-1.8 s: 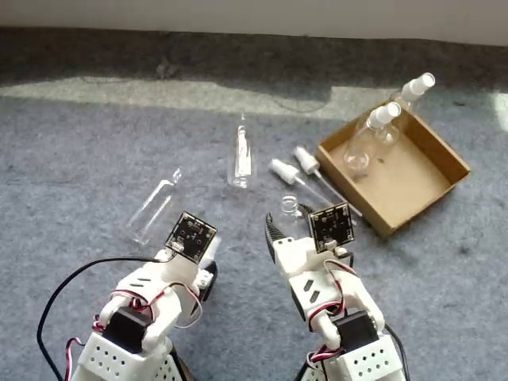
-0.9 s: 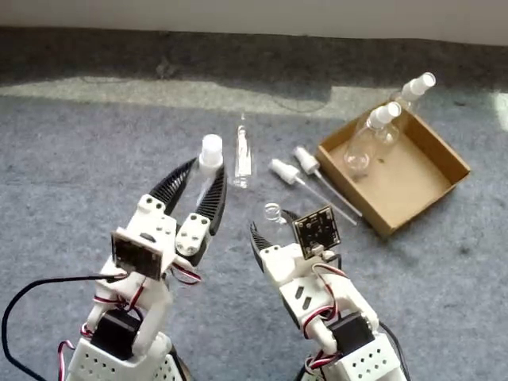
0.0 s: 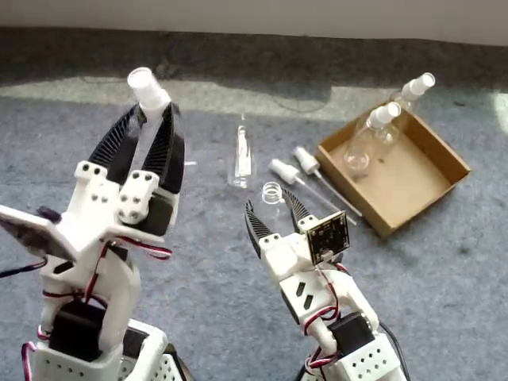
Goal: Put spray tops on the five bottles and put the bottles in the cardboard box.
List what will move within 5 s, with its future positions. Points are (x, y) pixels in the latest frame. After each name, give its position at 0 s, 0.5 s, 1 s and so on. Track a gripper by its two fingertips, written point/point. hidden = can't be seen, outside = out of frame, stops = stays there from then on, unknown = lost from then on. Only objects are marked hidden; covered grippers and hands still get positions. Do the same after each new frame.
white spray top with tube: (157, 113) (252, 121) (252, 135) (253, 133) (253, 132) (256, 145) (264, 163) (272, 181) (273, 184) stops
left gripper: (139, 103)/(172, 102) (237, 105)/(267, 110) (239, 119)/(266, 122) (239, 117)/(267, 120) (238, 117)/(267, 120) (242, 130)/(270, 133) (251, 149)/(277, 155) (260, 168)/(284, 177) (262, 172)/(286, 182) (263, 173)/(287, 183) (261, 177)/(286, 187)
right gripper: (248, 200)/(282, 188) (250, 211)/(280, 200) (250, 211)/(280, 200) (250, 211)/(280, 200) (250, 209)/(281, 197) (250, 206)/(282, 192) (253, 205)/(285, 191) (255, 203)/(288, 189) stops

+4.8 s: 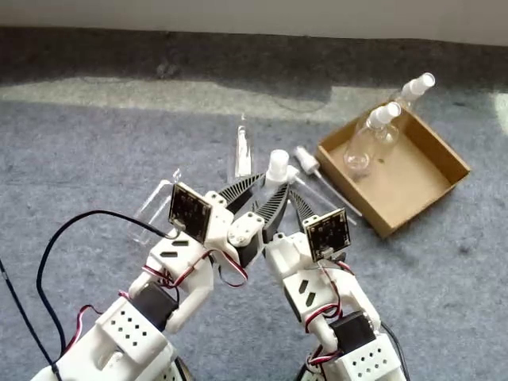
white spray top with tube: (275, 185) (273, 191) (272, 198) (271, 202) (271, 203) (271, 203) (270, 202) (284, 194) (308, 189) (315, 188) (305, 189)
clear plastic bottle: (279, 219) (278, 219) (278, 220) (278, 220) (279, 220) (279, 221) (279, 221) (290, 215) (308, 211) (313, 210) (302, 207)
left gripper: (264, 174)/(288, 184) (257, 182)/(283, 191) (250, 190)/(278, 199) (245, 196)/(275, 204) (245, 198)/(275, 206) (247, 200)/(277, 210) (247, 199)/(286, 215) (251, 196)/(288, 217) (243, 207)/(279, 228) (237, 227)/(254, 235) (241, 230)/(253, 238)
right gripper: (257, 202)/(290, 190) (254, 202)/(286, 190) (251, 202)/(282, 190) (249, 202)/(279, 189) (250, 203)/(278, 188) (251, 204)/(278, 188) (251, 203)/(278, 187) (267, 196)/(294, 183) (285, 187)/(319, 181) (291, 185)/(327, 182) (280, 184)/(315, 179)

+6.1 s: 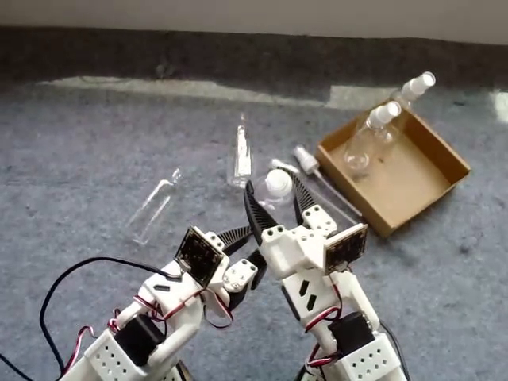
white spray top with tube: (276, 190) (277, 190) (267, 196) (263, 210) (268, 212) (313, 198) (353, 205) (410, 196) (422, 172) (434, 148) (441, 127)
clear plastic bottle: (271, 199) (272, 199) (262, 202) (254, 202) (256, 201) (306, 196) (351, 205) (411, 199) (418, 182) (425, 164) (429, 147)
left gripper: (254, 229)/(266, 245) (250, 221)/(263, 237) (247, 231)/(262, 248) (232, 221)/(245, 237) (226, 213)/(238, 227) (227, 208)/(238, 211) (221, 205)/(232, 207) (217, 202)/(229, 205) stops
right gripper: (248, 181)/(279, 167) (249, 180)/(279, 167) (237, 187)/(266, 172) (225, 193)/(255, 174) (229, 191)/(257, 173) (286, 183)/(317, 173) (334, 190)/(369, 189) (397, 175)/(436, 179) (406, 159)/(442, 164) (414, 142)/(447, 150) (419, 128)/(450, 136)

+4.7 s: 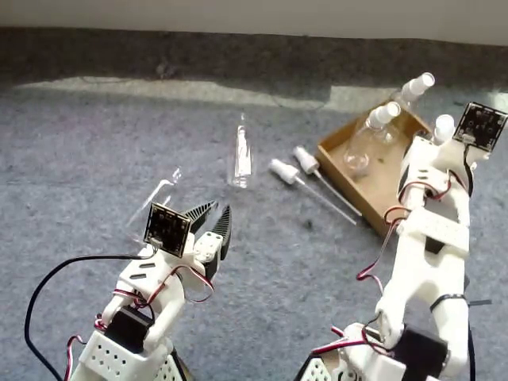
white spray top with tube: (439, 139) (443, 125) (448, 120) (443, 120) (440, 120) (441, 121) (442, 124) (446, 130) hidden hidden (446, 130)
clear plastic bottle: (428, 157) (430, 145) (433, 141) (429, 141) (427, 141) (427, 143) (428, 146) (431, 152) hidden hidden (431, 152)
right gripper: (418, 136)/(449, 144) (419, 127)/(450, 136) (421, 125)/(451, 135) (417, 125)/(447, 135) (414, 126)/(446, 135) (411, 127)/(448, 137) (411, 130)/(450, 140) (415, 133)/(456, 145) (417, 119)/(461, 131) (378, 129)/(417, 135) (321, 157)/(340, 156)

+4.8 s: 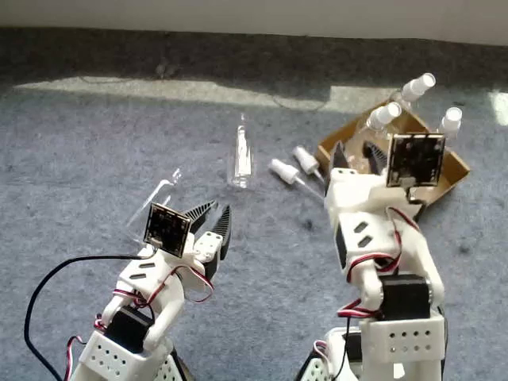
left gripper: (217, 202)/(229, 205) (217, 202)/(228, 205) (217, 202)/(228, 205) (217, 202)/(228, 205) (206, 205)/(217, 206) (165, 218)/(178, 217) (147, 224)/(162, 223) (144, 225)/(159, 223) stops
right gripper: (339, 142)/(367, 143) (293, 179)/(301, 176) (277, 204)/(283, 202) (271, 205)/(279, 203) (271, 205)/(279, 203) (271, 205)/(279, 203) (271, 205)/(279, 203) (275, 190)/(283, 188) (256, 167)/(267, 163) (233, 156)/(256, 148) (228, 158)/(256, 150)

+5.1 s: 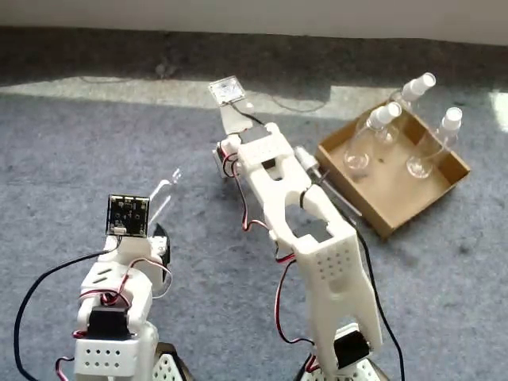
clear plastic bottle: (242, 154) (247, 153) (250, 140) (265, 148) (277, 188) (281, 222) (283, 229) stops
left gripper: (142, 225)/(157, 223) (142, 225)/(157, 223) (142, 225)/(157, 223) (142, 225)/(157, 223) (144, 239)/(158, 238) (145, 263)/(160, 262) (146, 272)/(161, 271) stops
right gripper: (227, 159)/(256, 151) (232, 157)/(259, 149) (236, 147)/(264, 140) (251, 159)/(281, 150) (264, 202)/(293, 191) (265, 237)/(295, 223) stops

